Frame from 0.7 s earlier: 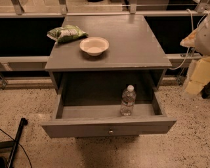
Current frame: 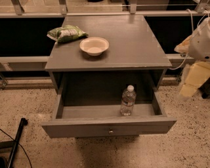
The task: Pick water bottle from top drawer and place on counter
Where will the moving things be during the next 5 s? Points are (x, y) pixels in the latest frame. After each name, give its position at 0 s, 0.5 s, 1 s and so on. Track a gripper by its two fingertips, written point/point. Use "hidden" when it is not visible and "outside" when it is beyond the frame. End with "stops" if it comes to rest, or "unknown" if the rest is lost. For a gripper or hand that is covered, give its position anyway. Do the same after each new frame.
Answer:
clear plastic water bottle: (128, 101) (128, 101) (128, 101) (128, 101) (128, 101) (128, 101) (128, 101) (128, 101) (127, 101) (131, 95) (143, 79)
robot gripper with yellow fingers: (175, 50)/(179, 98) (168, 55)/(172, 102) (161, 60)/(165, 106) (153, 65)/(156, 108) (146, 70)/(145, 108) (138, 74)/(134, 108) (133, 78)/(127, 108) (129, 81)/(123, 106) (126, 84)/(121, 101) (128, 81)/(125, 92) (139, 65)/(137, 77)

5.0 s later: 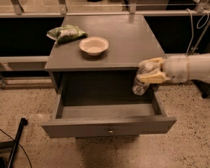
clear plastic water bottle: (143, 79) (147, 65) (152, 51) (151, 45) (153, 43) (142, 36) (136, 34) (133, 36) (132, 41) (132, 41) (130, 42)
robot gripper with yellow fingers: (139, 65)/(137, 77) (141, 49)/(141, 61) (144, 34)/(144, 45) (145, 29)/(144, 37) (146, 27)/(145, 34) (136, 20)/(135, 27) (131, 18)/(129, 26) (129, 20)/(126, 28) (128, 25)/(125, 32) (128, 24)/(124, 32) (132, 18)/(123, 35)

